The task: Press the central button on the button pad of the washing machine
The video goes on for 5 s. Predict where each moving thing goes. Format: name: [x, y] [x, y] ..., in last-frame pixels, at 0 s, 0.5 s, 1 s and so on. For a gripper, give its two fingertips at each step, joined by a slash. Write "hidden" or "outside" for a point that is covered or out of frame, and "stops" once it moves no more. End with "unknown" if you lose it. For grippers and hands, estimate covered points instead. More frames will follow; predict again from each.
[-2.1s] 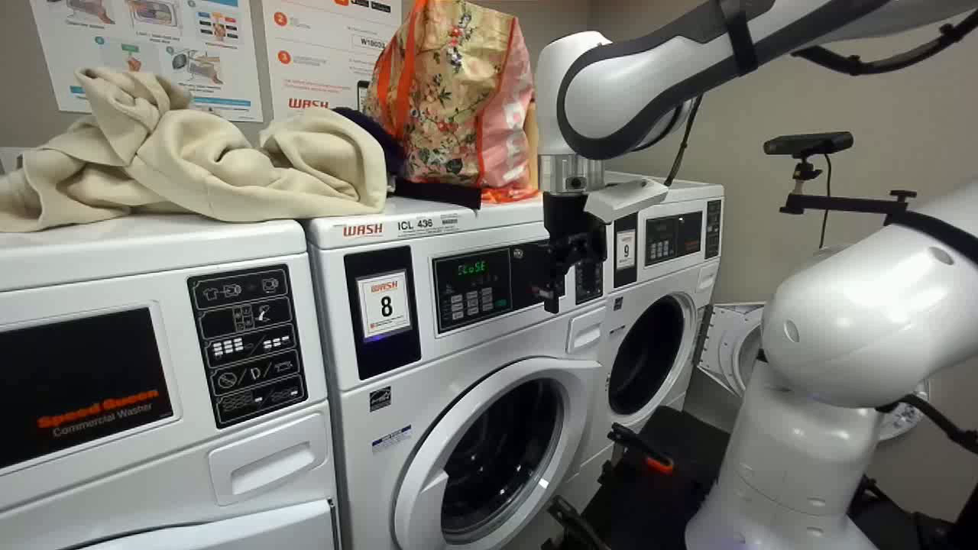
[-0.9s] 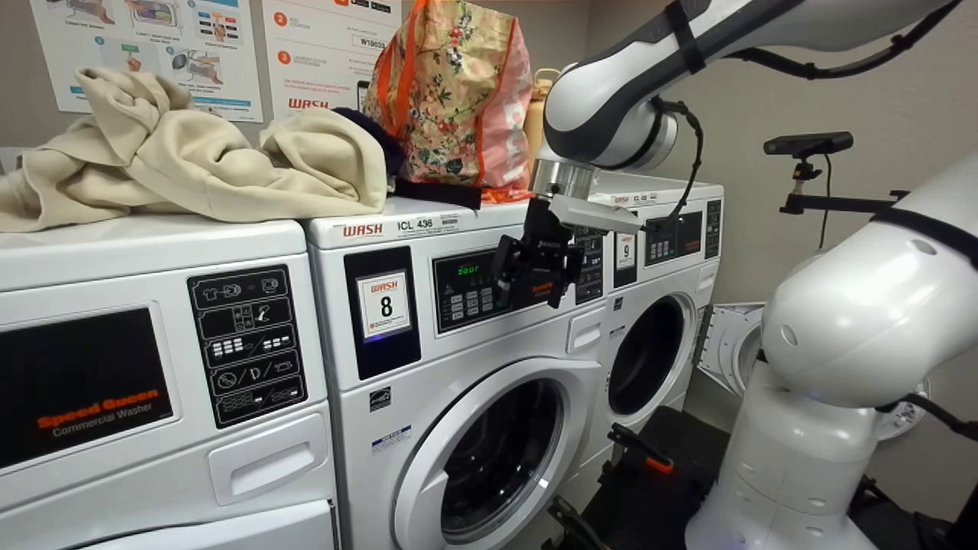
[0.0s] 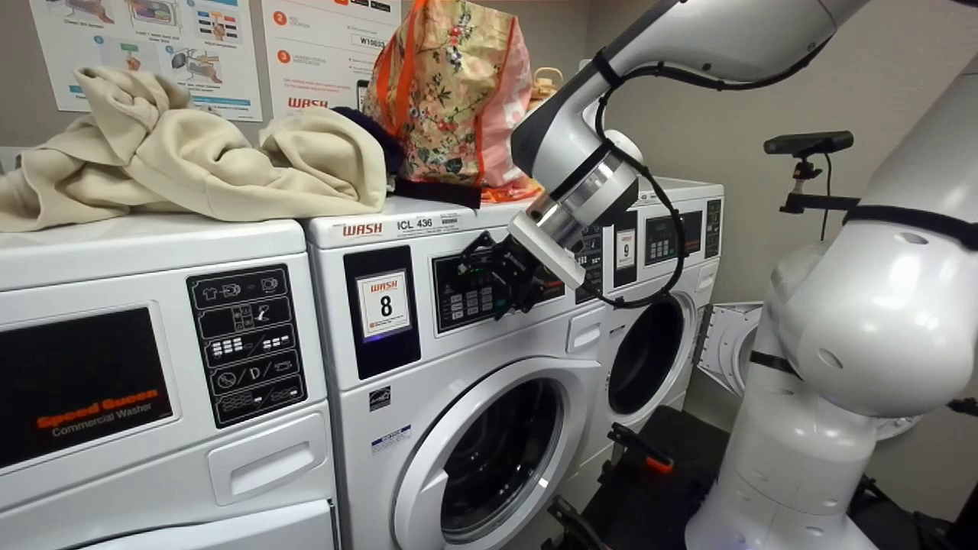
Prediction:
gripper: [497, 317]/[460, 286] [491, 351]/[457, 315] [493, 361]/[464, 321] [501, 345]/[475, 306] [505, 326]/[488, 298] [485, 312]/[482, 307] [473, 314]/[473, 314] [472, 314]/[472, 314] [481, 317]/[480, 317] [501, 302]/[501, 302] [509, 298]/[508, 298]

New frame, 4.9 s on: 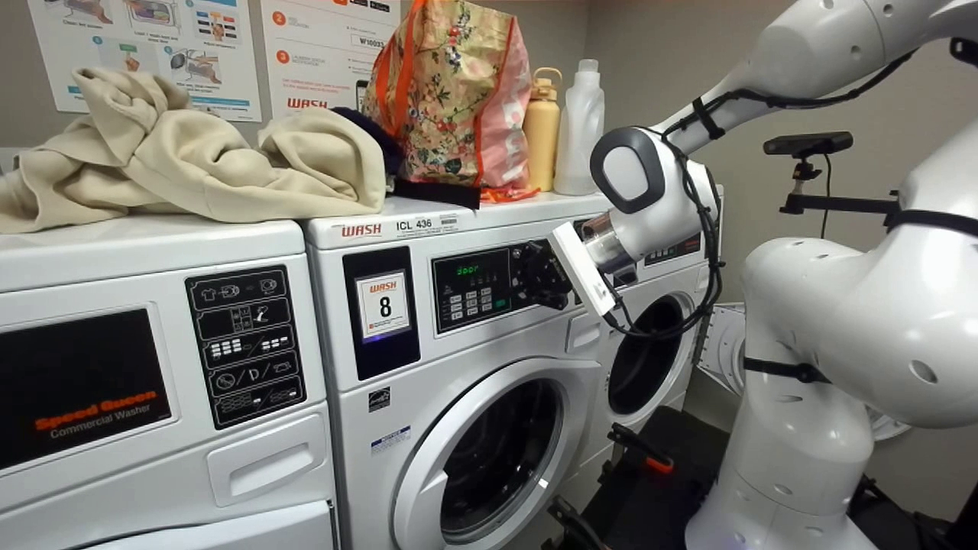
gripper: [509, 299]/[508, 298] [508, 298]/[508, 298] [511, 296]/[511, 296] [512, 292]/[511, 291] [504, 294]/[504, 293] [494, 301]/[494, 300] [486, 309]/[486, 309] [485, 316]/[485, 316] [485, 313]/[485, 313] stops

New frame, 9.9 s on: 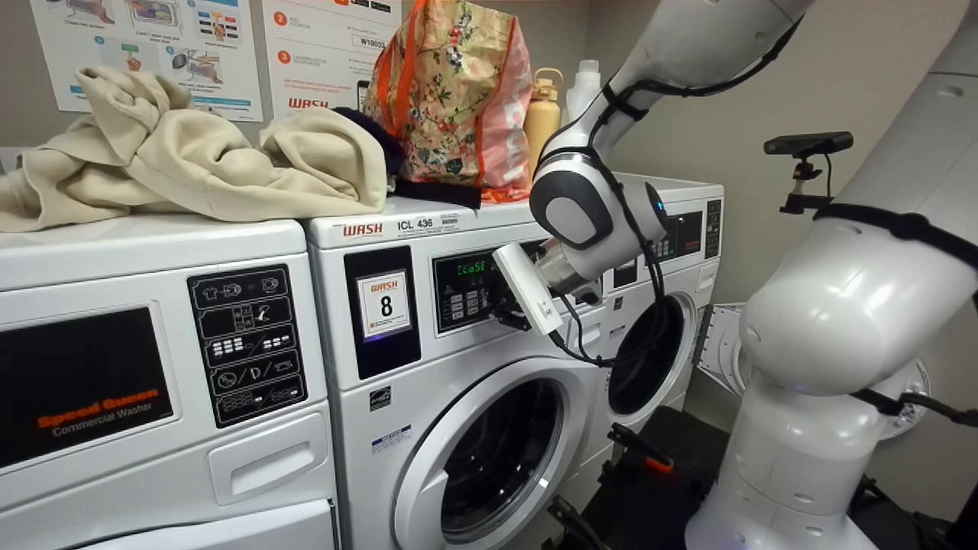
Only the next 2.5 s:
gripper: [483, 319]/[482, 319] [476, 317]/[476, 316] [476, 317]/[476, 317] [482, 317]/[482, 317] [498, 306]/[498, 306] [483, 295]/[483, 295]

